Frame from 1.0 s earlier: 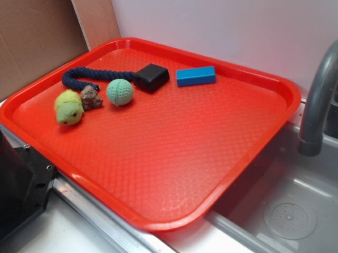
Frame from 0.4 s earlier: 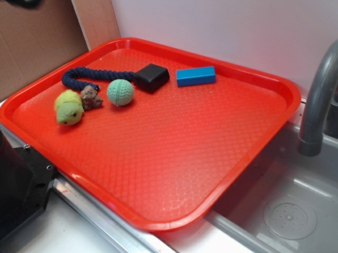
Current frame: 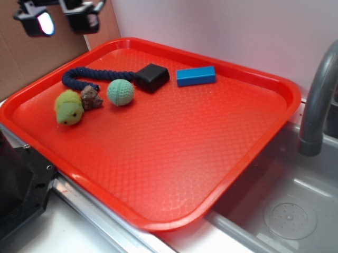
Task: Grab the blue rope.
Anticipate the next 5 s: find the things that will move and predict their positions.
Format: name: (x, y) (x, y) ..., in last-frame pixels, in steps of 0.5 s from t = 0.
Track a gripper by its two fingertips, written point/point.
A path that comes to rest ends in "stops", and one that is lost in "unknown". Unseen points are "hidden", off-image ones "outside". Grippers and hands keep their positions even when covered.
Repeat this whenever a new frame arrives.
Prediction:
dark blue rope: (91, 77) (91, 77) (91, 77) (91, 78) (91, 78) (91, 78) (89, 82) (90, 85) (93, 81) (94, 75) (95, 76)
mint green crochet ball: (120, 92) (120, 92) (120, 92) (120, 92) (120, 93) (120, 92) (127, 101) (139, 104) (146, 90) (126, 92) (126, 92)
robot's right gripper: (52, 35)/(88, 32) (82, 50)/(119, 36) (94, 64)/(126, 50) (98, 76)/(129, 65) (100, 85)/(132, 75) (99, 90)/(131, 80) (84, 93)/(119, 83) (86, 94)/(121, 84) (99, 92)/(132, 84) (109, 92)/(129, 86) (111, 90)/(125, 87)

